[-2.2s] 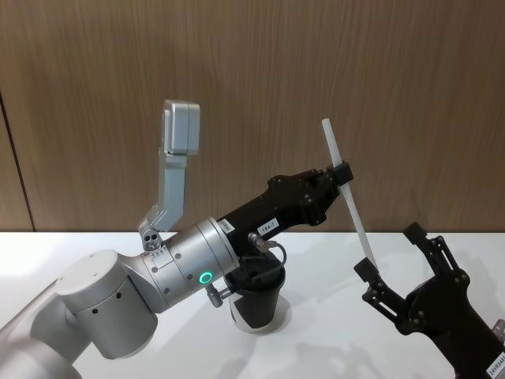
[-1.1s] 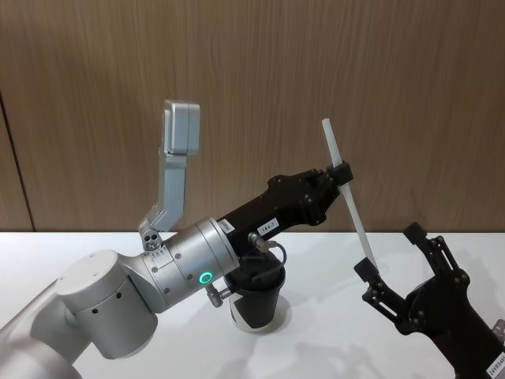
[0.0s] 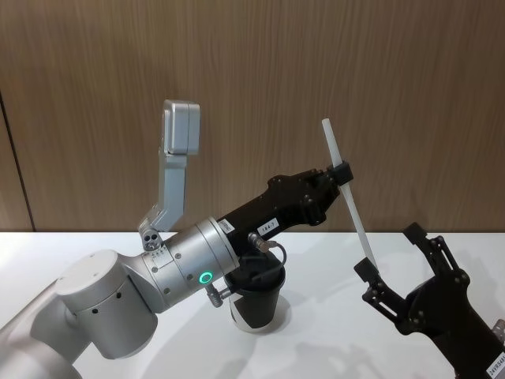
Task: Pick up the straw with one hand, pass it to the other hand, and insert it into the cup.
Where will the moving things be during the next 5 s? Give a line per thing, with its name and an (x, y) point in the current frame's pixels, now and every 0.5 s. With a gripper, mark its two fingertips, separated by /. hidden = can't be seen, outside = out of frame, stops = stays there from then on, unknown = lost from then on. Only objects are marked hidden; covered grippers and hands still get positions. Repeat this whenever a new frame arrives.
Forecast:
white straw: (352, 204) (352, 204) (352, 204) (352, 204) (350, 205) (348, 206) (336, 208) (322, 211) (309, 213) (298, 211) (296, 210)
robot's left gripper: (346, 164)/(348, 165) (346, 164)/(348, 165) (346, 164)/(348, 165) (346, 164)/(348, 165) (346, 164)/(348, 165) (347, 164)/(348, 165) (339, 166)/(340, 166) (326, 169)/(328, 170) (314, 176)/(316, 177) (304, 177)/(306, 179) (306, 171)/(308, 172)

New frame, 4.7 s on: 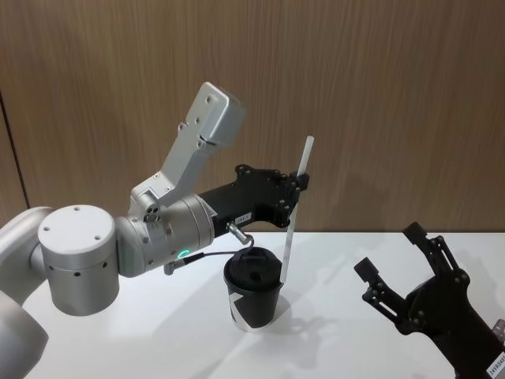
white straw: (294, 210) (298, 209) (303, 209) (304, 211) (300, 216) (295, 220) (284, 220) (287, 213) (300, 200) (313, 187) (319, 181)
robot's left gripper: (304, 174)/(305, 176) (309, 170)/(311, 172) (315, 172)/(317, 173) (320, 175)/(321, 176) (321, 179)/(323, 181) (306, 189)/(307, 190) (294, 190)/(295, 192) (295, 184)/(297, 186) (306, 174)/(307, 175) (325, 153)/(326, 154) (330, 143)/(332, 145)

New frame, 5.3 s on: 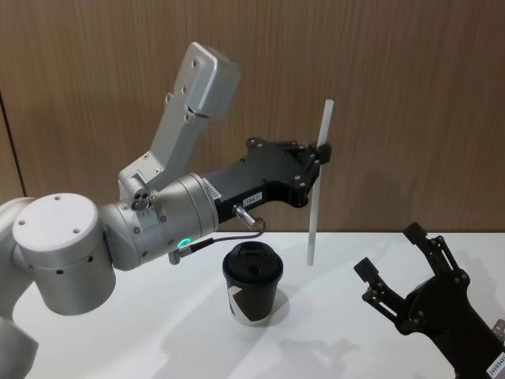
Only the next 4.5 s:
white straw: (317, 182) (302, 185) (281, 191) (266, 193) (262, 185) (264, 180) (262, 179) (259, 178) (257, 173) (247, 167)
robot's left gripper: (326, 144)/(328, 145) (311, 146)/(313, 148) (288, 154)/(290, 155) (271, 155)/(273, 157) (269, 148)/(271, 149) (271, 142)/(273, 144) (272, 142)/(273, 143) (267, 141)/(269, 143) (266, 136)/(268, 137) (254, 129)/(256, 131)

